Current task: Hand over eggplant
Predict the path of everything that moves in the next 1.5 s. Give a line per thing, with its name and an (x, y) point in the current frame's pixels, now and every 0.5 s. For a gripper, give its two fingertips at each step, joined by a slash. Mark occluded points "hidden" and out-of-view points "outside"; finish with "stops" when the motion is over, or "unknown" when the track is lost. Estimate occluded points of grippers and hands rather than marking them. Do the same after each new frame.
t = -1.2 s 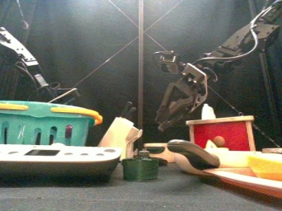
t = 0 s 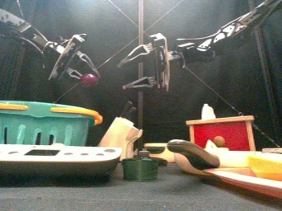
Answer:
purple toy eggplant: (89, 80) (109, 72) (123, 70) (128, 73)
robot's left gripper: (89, 84)/(98, 71) (110, 74)/(118, 60) (121, 72)/(130, 58) (127, 71)/(136, 57)
robot's right gripper: (123, 63)/(127, 84) (124, 63)/(128, 83) (123, 59)/(126, 78) (123, 62)/(126, 79)

